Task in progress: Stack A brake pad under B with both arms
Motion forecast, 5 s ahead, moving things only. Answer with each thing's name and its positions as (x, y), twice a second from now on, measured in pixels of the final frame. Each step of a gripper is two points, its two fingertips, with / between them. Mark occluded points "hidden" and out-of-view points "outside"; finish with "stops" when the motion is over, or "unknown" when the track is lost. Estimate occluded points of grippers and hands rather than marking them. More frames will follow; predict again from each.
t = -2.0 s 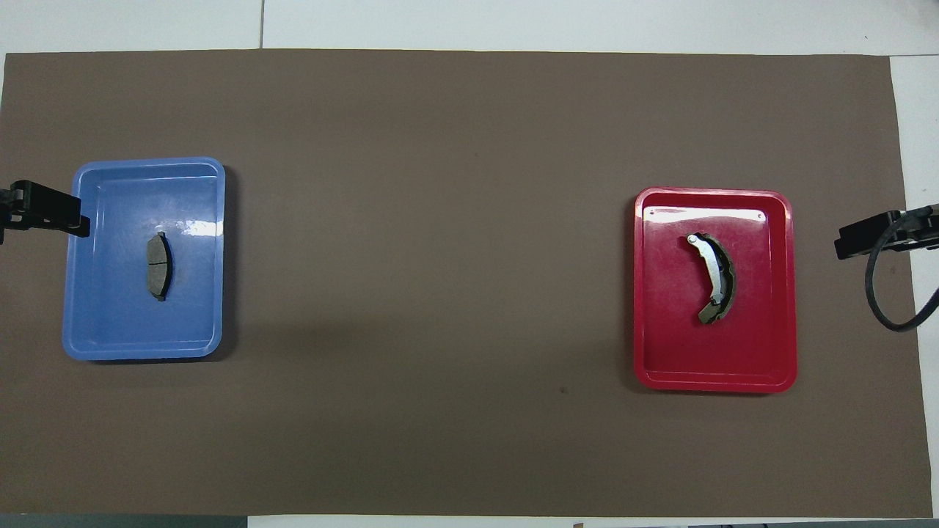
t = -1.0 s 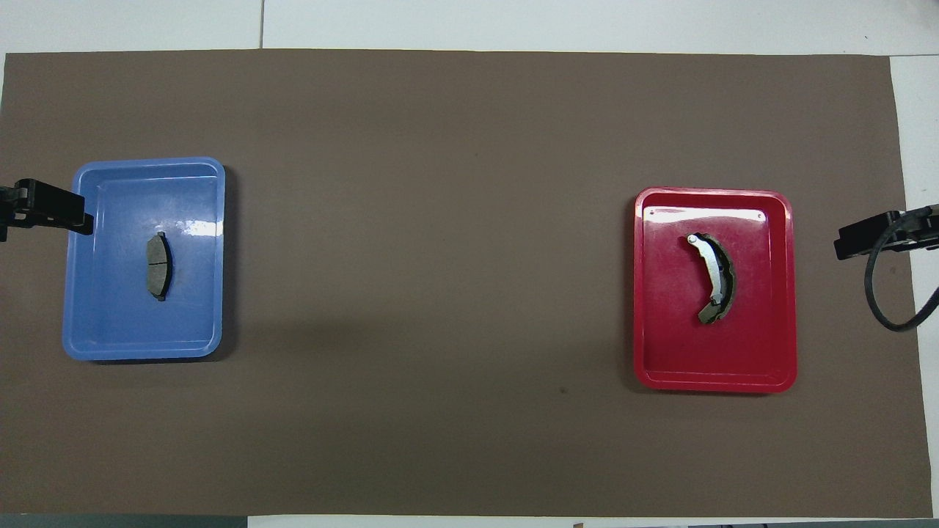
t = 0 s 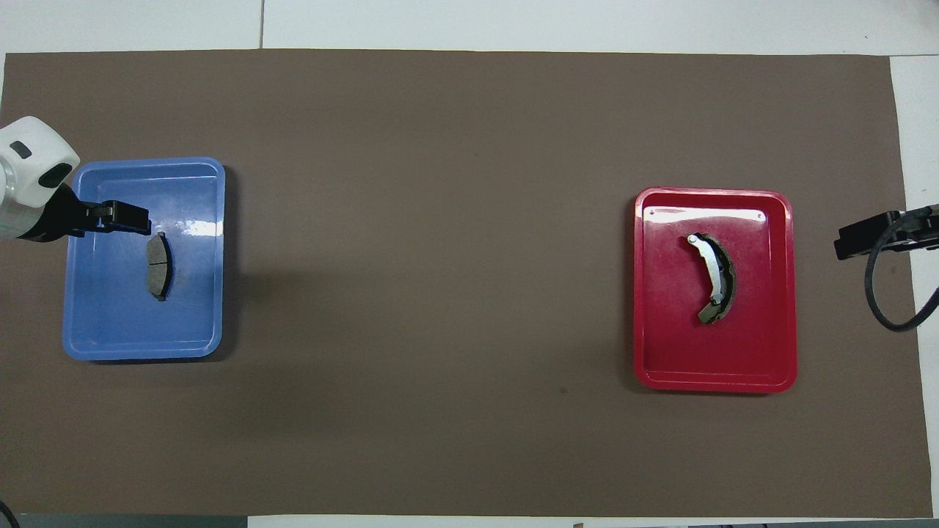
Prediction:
small grey brake pad: (159, 265) (159, 265) (159, 265) (159, 265) (154, 259) (157, 244) (276, 244) (372, 263) hidden hidden (418, 279)
robot's left gripper: (140, 224)/(77, 226) (162, 234)/(107, 238) (178, 253)/(128, 256) (180, 262)/(139, 265) (166, 264)/(144, 266) (163, 243)/(140, 243) (285, 239)/(262, 239) (383, 259)/(361, 258) (423, 273)/(402, 272) (432, 276)/(399, 274) (408, 250)/(355, 250)

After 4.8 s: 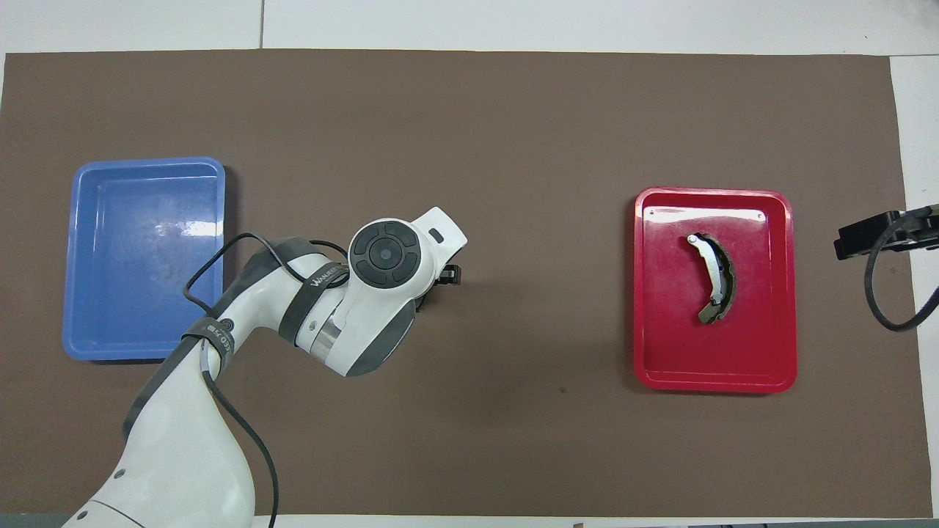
curved black and silver brake shoe: (713, 277) (713, 277) (713, 277) (713, 277) (712, 275) (708, 268) (570, 257) hidden (428, 273) stops
robot's left gripper: (438, 272)/(386, 270) (346, 236)/(288, 234) (206, 227)/(140, 226) (98, 227)/(19, 230) (58, 245)/outside stops
robot's right gripper: (929, 239)/(845, 248) (926, 239)/(843, 249) (823, 244)/(754, 256) (756, 256)/(702, 264) (748, 268)/(706, 274) (733, 268)/(710, 271) (588, 238)/(562, 242) (455, 267)/(432, 268) (452, 265)/(428, 266) (449, 273)/(426, 273) (458, 267)/(410, 269)

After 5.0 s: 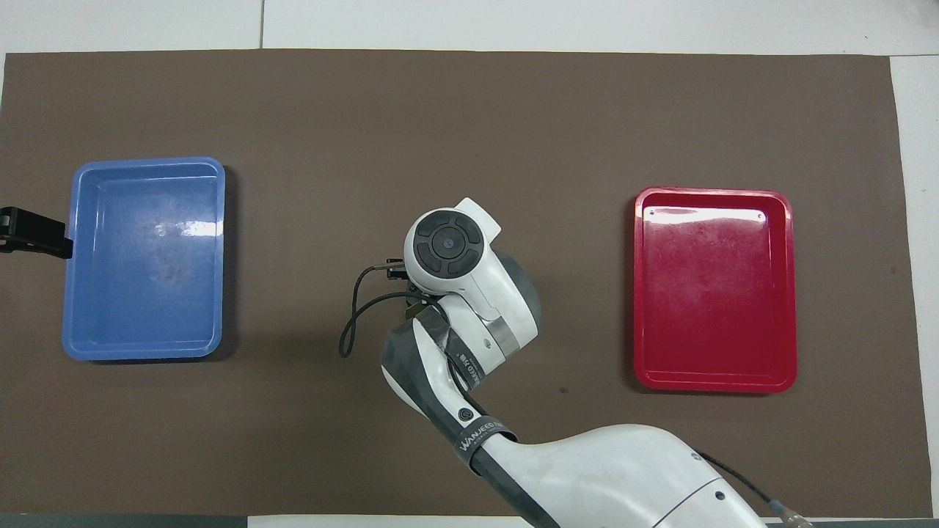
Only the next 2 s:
robot's right gripper: (456, 270)/(411, 271) (594, 205)/(532, 200) (880, 222)/(805, 216) (938, 256)/(858, 251) outside/(861, 248)

